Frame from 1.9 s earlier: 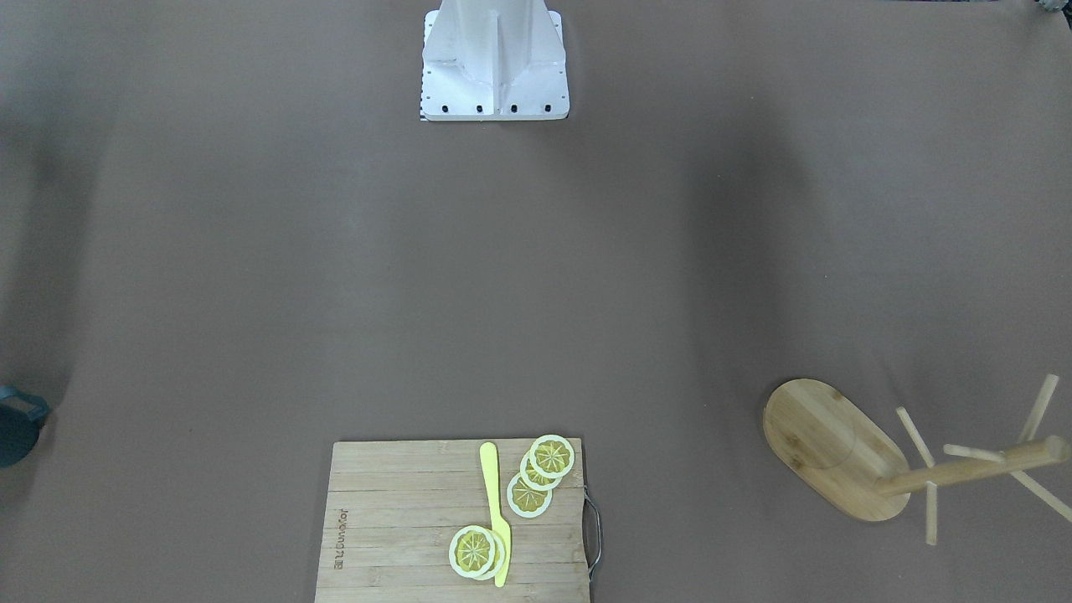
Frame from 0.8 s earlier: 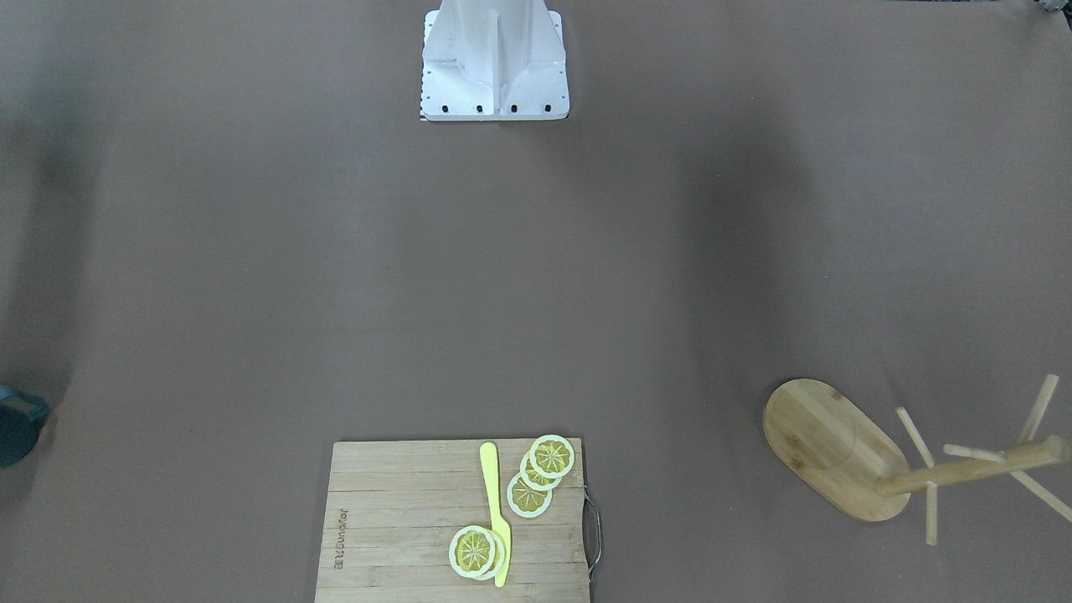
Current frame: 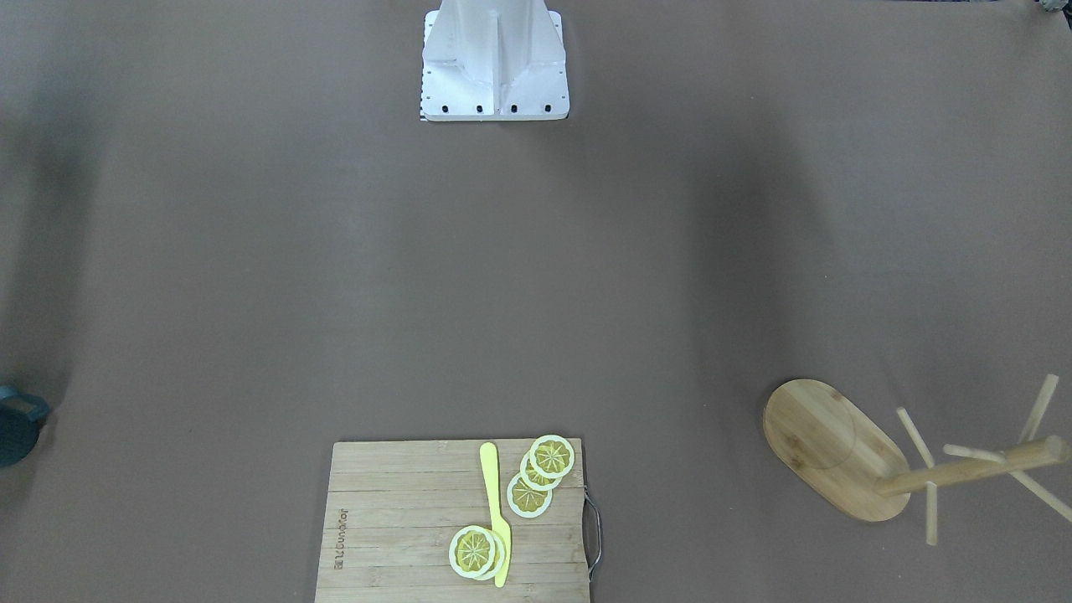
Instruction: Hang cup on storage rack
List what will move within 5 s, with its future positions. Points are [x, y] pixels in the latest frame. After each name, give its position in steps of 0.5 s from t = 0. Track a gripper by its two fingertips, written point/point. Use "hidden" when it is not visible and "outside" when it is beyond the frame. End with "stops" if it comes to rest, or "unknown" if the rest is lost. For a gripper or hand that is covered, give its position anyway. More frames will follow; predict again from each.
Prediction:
blue cup with yellow interior: [7, 427] [7, 427] [7, 427] [7, 427] [7, 427] [7, 427] [7, 427] [5, 429] [2, 431] [15, 424] [83, 389]
robot's right gripper: outside outside outside outside outside [4, 360]/outside outside outside outside outside [32, 383]/[29, 384]

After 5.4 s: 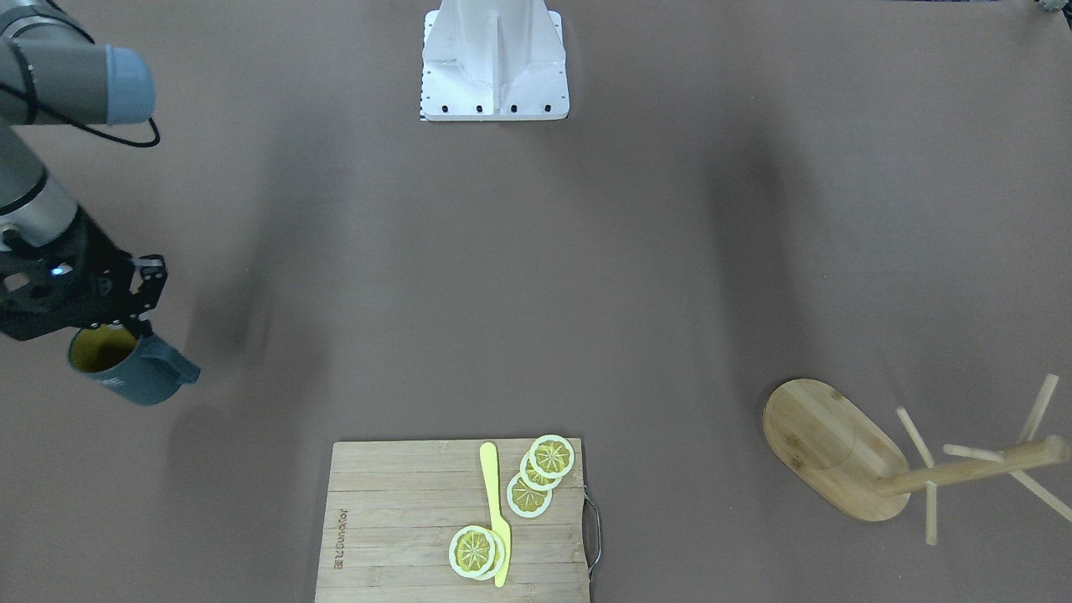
blue cup with yellow interior: [131, 363] [245, 318] [360, 273] [454, 241] [488, 248] [503, 261] [508, 277] stops
robot's left gripper: outside outside outside outside outside outside outside outside outside outside/[1022, 215] [1013, 260]/[946, 228]
robot's right gripper: [141, 326]/[139, 327] [302, 271]/[300, 272] [409, 229]/[407, 229] [490, 220]/[488, 219] [526, 228]/[524, 228] [530, 249]/[528, 249] [548, 265]/[522, 261] [554, 276]/[488, 269] [438, 313]/[364, 313] [264, 363]/[180, 375] [36, 369]/outside

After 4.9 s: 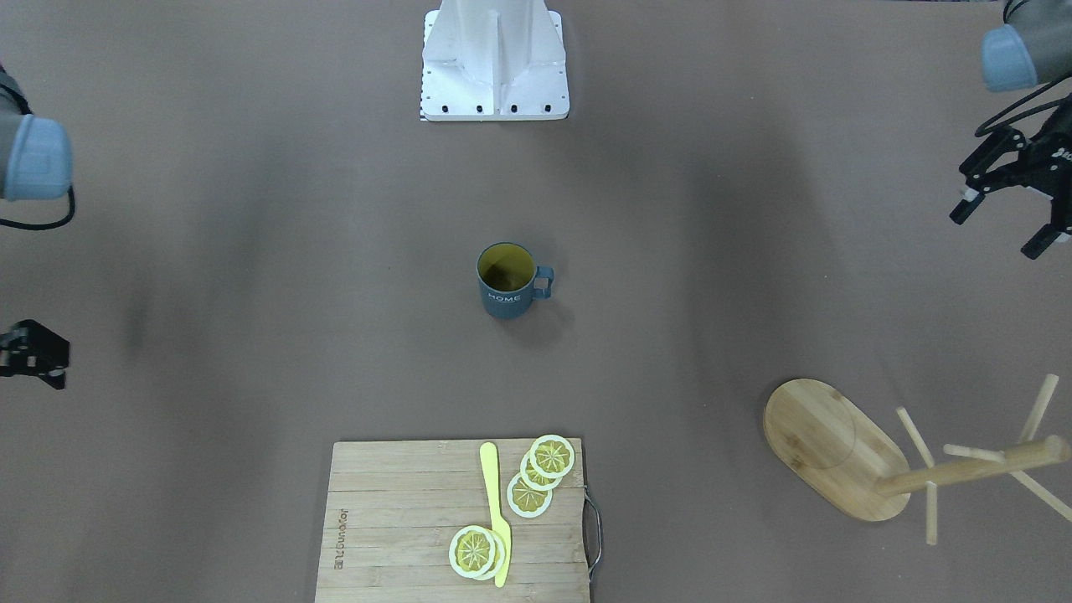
robot's left gripper: [1026, 256]/[958, 224] [914, 280]/[852, 249] [796, 276]/[737, 248] [693, 272]/[636, 247] [619, 277]/[565, 253] [592, 280]/[544, 259] [575, 287]/[545, 273] [568, 291]/[538, 278] [554, 290]/[538, 282] [550, 289]/[541, 284] [544, 287]/[541, 286]
robot's right gripper: [63, 372]/outside outside outside outside stops

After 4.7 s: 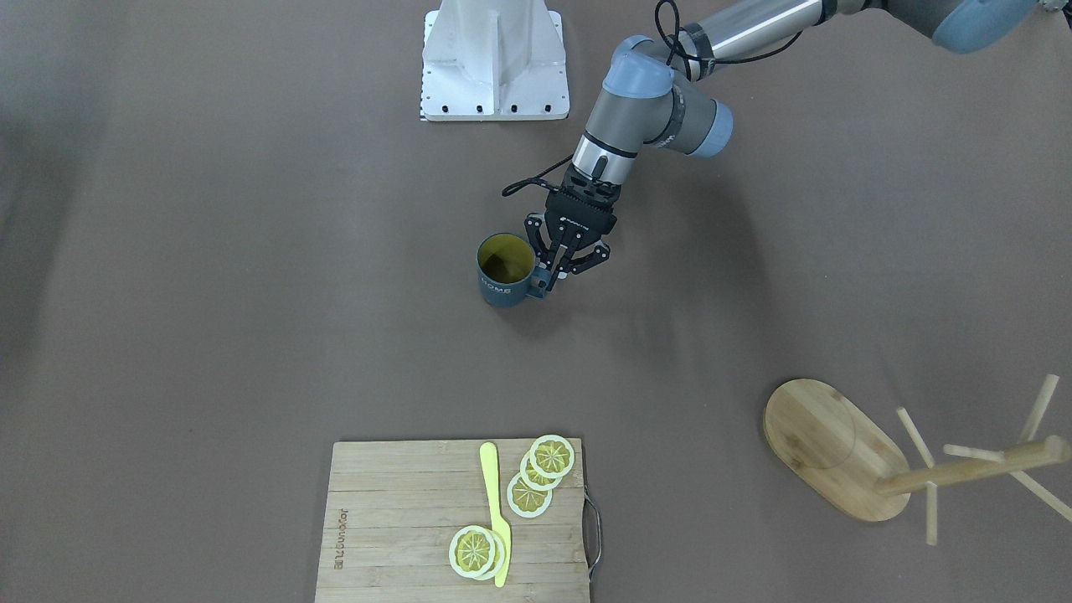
blue cup with yellow interior: [507, 270] [506, 268] [530, 295] [594, 330] [691, 369] [749, 394] [790, 404] [862, 429] [924, 452] [934, 457] [942, 460]
robot's left gripper: [548, 288]/[541, 285] [542, 288]/[540, 286] [556, 305]/[554, 304] [615, 338]/[612, 338] [714, 361]/[712, 361] [741, 370]/[740, 370] [749, 371]/[750, 373] [809, 381]/[811, 383] [859, 412]/[862, 415] [871, 423]/[875, 425] [877, 418]/[881, 421]

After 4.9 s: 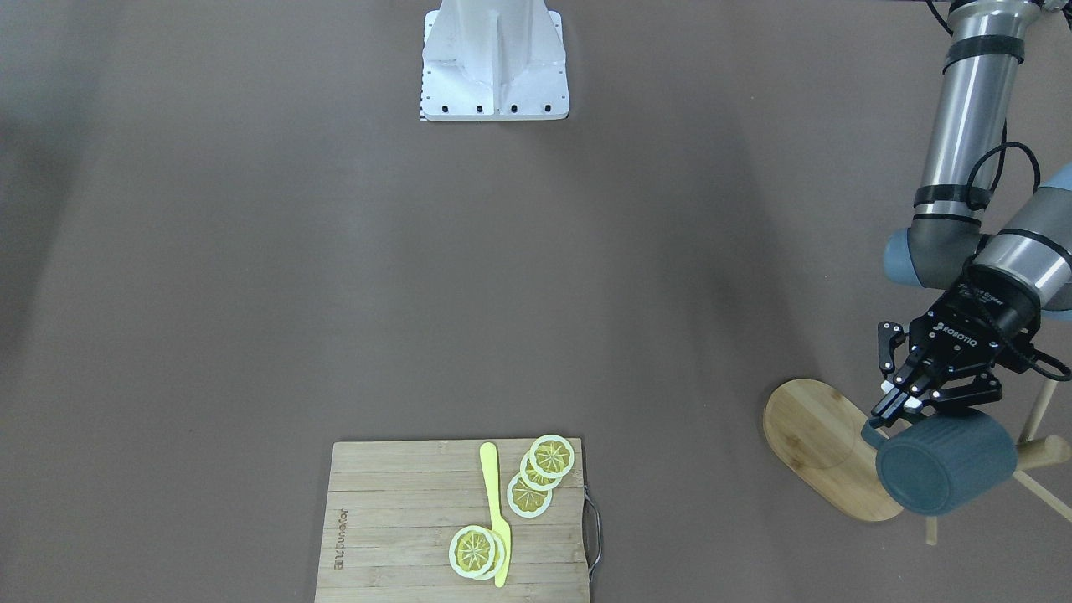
robot's left gripper: [877, 419]/[880, 422] [869, 414]/[872, 416] [863, 414]/[867, 416] [866, 414]/[869, 416] [868, 412]/[871, 414] [871, 412]/[875, 414] [876, 411]/[879, 413] [866, 405]/[887, 417] [851, 381]/[916, 417] [845, 331]/[911, 360] [839, 260]/[893, 264]

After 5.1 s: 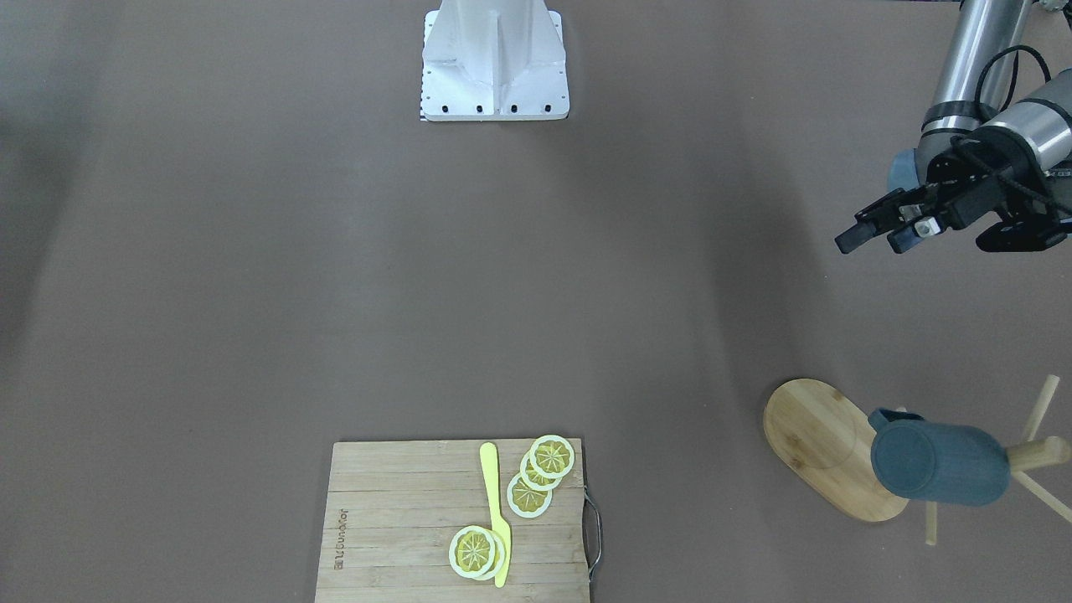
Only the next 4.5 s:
robot's left gripper: [841, 250]/[891, 249] [862, 218]/[882, 183] [904, 236]/[888, 187] [992, 265]/[941, 223] outside/[1025, 253] outside outside outside outside outside

